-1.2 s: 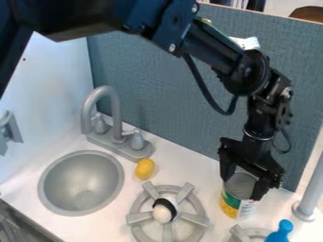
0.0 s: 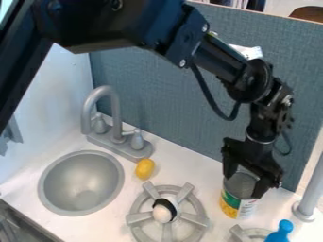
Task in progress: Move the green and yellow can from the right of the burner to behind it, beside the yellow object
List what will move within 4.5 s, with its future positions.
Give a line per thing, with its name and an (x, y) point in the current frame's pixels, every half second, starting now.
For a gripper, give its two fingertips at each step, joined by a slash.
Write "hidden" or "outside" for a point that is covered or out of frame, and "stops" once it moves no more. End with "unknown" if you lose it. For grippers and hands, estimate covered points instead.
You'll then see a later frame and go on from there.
green and yellow can: (239, 196) (240, 196) (236, 192) (227, 184) (216, 175) (201, 167) (197, 166) stops
black robot gripper: (227, 178)/(256, 198) (230, 184)/(257, 204) (228, 182)/(254, 203) (218, 171)/(244, 191) (207, 160)/(233, 180) (194, 152)/(217, 170) (183, 152)/(208, 168) (174, 154)/(200, 169) (165, 155)/(192, 169) (151, 160)/(179, 175)

